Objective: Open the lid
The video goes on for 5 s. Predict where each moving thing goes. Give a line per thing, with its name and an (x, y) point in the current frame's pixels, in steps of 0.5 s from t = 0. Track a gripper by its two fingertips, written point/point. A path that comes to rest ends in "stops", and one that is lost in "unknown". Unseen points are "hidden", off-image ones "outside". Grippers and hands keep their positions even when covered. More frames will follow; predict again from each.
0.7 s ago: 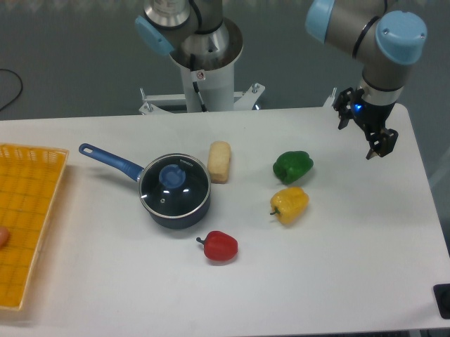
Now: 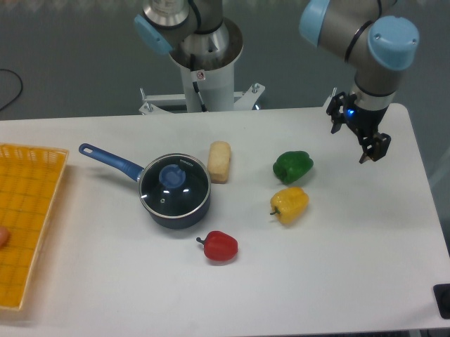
gripper: (365, 158)/(338, 131) (355, 164)/(325, 140) (325, 182)/(294, 159) (288, 185)/(257, 162) (252, 184)/(222, 162) (213, 185)/(183, 164) (192, 181)/(163, 160) (187, 183)/(158, 163) (186, 184)/(157, 163) (186, 185)/(158, 164) (183, 185)/(158, 166)

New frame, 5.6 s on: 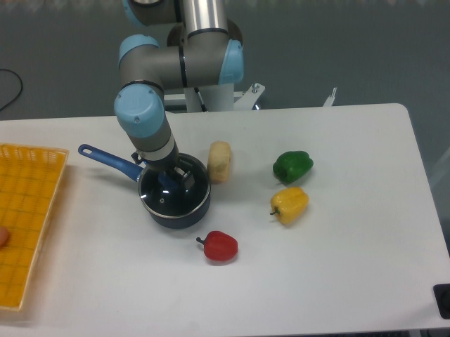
glass lid with blue knob: (174, 185) (174, 185) (174, 185) (174, 185) (172, 184) (170, 182) (172, 182) (177, 185) (192, 188) (211, 191) (231, 194)
gripper: (183, 185)/(160, 167) (184, 186)/(162, 169) (186, 185)/(163, 167) (184, 187)/(158, 166) (183, 186)/(163, 170) (182, 186)/(164, 172) (184, 186)/(167, 172) (187, 187)/(169, 174) (204, 190)/(185, 177) (228, 193)/(208, 179) (248, 196)/(227, 182)

